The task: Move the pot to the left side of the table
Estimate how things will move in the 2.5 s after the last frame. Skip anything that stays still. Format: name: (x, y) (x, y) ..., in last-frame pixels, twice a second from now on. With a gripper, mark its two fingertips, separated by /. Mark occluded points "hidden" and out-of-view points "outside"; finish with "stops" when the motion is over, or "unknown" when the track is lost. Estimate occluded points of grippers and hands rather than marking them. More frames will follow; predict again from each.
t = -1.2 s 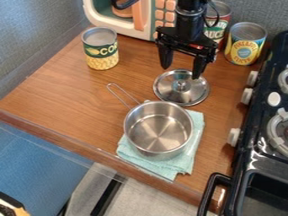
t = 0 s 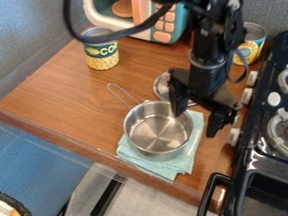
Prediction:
small steel pot with wire handle: (158, 129) (160, 128) (162, 127) (138, 113) (98, 89) (76, 92)
black robot gripper: (177, 116)/(210, 137) (178, 127)/(200, 142) (179, 138)/(191, 148) (155, 122)/(162, 129) (113, 89)/(120, 94) (93, 93)/(100, 98)

